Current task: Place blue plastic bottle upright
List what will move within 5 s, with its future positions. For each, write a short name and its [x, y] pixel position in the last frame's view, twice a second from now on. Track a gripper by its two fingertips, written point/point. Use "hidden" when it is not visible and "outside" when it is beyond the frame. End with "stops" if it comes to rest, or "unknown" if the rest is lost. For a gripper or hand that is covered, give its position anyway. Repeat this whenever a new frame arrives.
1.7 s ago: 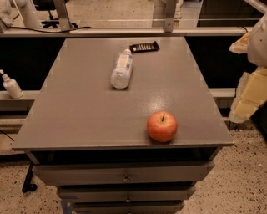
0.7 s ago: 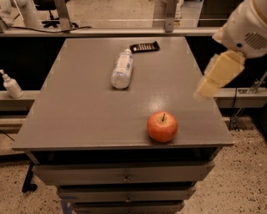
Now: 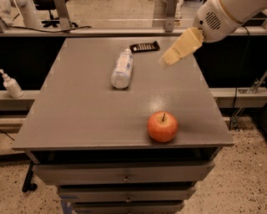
robot gripper with yellow fingers: [162, 65]/[195, 29] [152, 58]/[186, 32] [136, 48]/[175, 36] [117, 41]/[163, 41] [99, 39]/[149, 45] [94, 46]/[143, 49] [88, 54]/[136, 52] [90, 60]/[137, 56] [95, 64]/[137, 62] [101, 66]/[138, 65] [109, 65]/[137, 63]

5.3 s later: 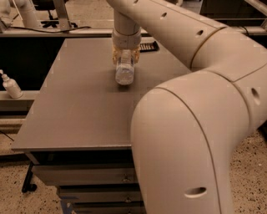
clear plastic bottle with blue and white label: [126, 64] [131, 56] [130, 52] [128, 51] [127, 53] [122, 50] [121, 46] [122, 46] [121, 47] [122, 48] [123, 49]
robot gripper with yellow fingers: [115, 64]/[137, 62] [119, 54]/[141, 52] [117, 49]/[139, 46] [114, 48]/[135, 41] [112, 51]/[131, 41] [108, 48]/[126, 38] [106, 46]/[124, 34] [108, 48]/[126, 33] [107, 50]/[125, 33] [109, 51]/[127, 34] [110, 51]/[130, 35]

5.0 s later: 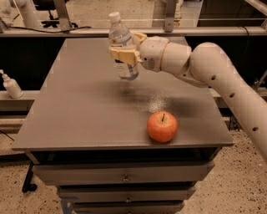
clear plastic bottle with blue and white label: [123, 49] [125, 51] [130, 54] [134, 57] [135, 59] [136, 59] stops
robot gripper with yellow fingers: [110, 51]/[130, 35] [113, 53]/[132, 36] [118, 56]/[136, 39] [122, 59]/[141, 42] [123, 60]/[143, 44] [125, 60]/[144, 45] [126, 61]/[146, 46] [125, 66]/[151, 46] [125, 76]/[159, 41] [139, 71]/[174, 31] [159, 61]/[198, 15]

